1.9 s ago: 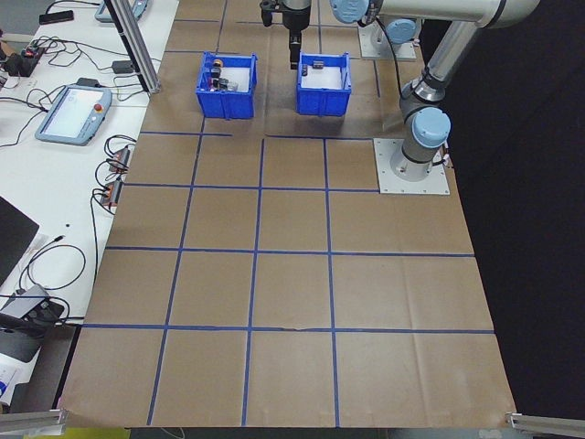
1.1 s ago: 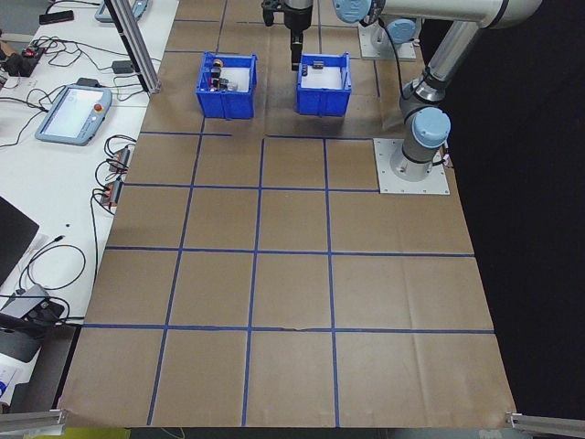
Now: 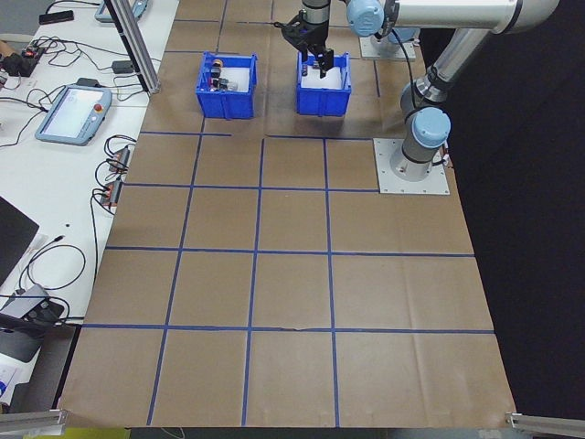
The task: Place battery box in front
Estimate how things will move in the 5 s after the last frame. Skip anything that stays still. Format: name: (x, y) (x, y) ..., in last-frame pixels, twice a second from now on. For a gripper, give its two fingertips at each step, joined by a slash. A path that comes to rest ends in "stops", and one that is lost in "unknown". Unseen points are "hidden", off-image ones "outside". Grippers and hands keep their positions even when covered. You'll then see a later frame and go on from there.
blue bin with push buttons: (227, 85) (227, 85) (227, 85) (227, 85) (227, 85) (227, 85) (227, 85) (221, 75) (215, 65) (217, 47) (222, 27)
blue bin with batteries: (324, 84) (324, 84) (324, 84) (324, 84) (324, 84) (324, 84) (324, 84) (319, 82) (315, 79) (296, 79) (272, 80)
right gripper: (323, 77)/(305, 65) (351, 69)/(326, 64) (359, 70)/(333, 67) (361, 73)/(336, 71) (360, 78)/(336, 76) (356, 81)/(339, 80) (350, 82)/(344, 82) (347, 80)/(341, 79) (344, 77)/(339, 76) (327, 78)/(322, 77) (304, 80)/(299, 79)
left gripper: outside outside outside (234, 37)/(258, 37) (235, 59)/(259, 59) (237, 70)/(259, 71) (239, 78)/(258, 79) (239, 68)/(252, 68) (239, 58)/(246, 58) outside outside

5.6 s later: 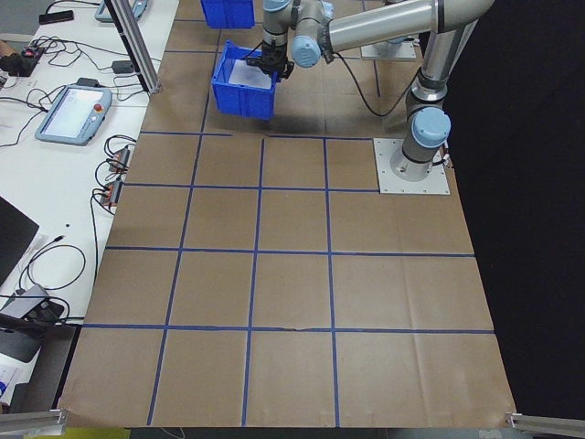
blue bin with push buttons: (228, 3) (249, 2) (268, 2) (279, 4) (290, 14) (296, 24) (297, 32) (301, 52) (305, 68) (305, 74) (305, 78)
blue bin with batteries: (245, 81) (228, 79) (216, 78) (219, 83) stops
right gripper: (278, 82)/(272, 81) (258, 79)/(253, 78) (245, 78)/(239, 77) (248, 78)/(239, 77) (253, 68)/(233, 64) (265, 60)/(243, 52) (285, 56)/(272, 42) (288, 57)/(283, 47) (290, 59)/(290, 52) stops
left gripper: outside outside outside outside outside (317, 14)/(322, 14) (318, 21)/(324, 21) (322, 42)/(328, 42) (325, 59)/(331, 59) (324, 65)/(331, 65) (321, 66)/(332, 66)

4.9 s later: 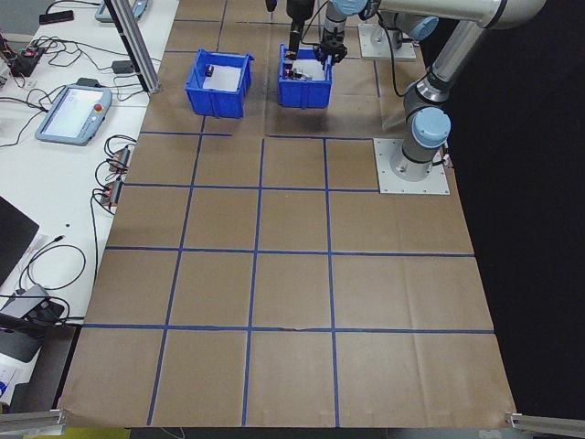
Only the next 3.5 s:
left gripper: (324, 69)/(332, 69) (313, 58)/(331, 59) (306, 49)/(330, 51) outside outside outside outside outside

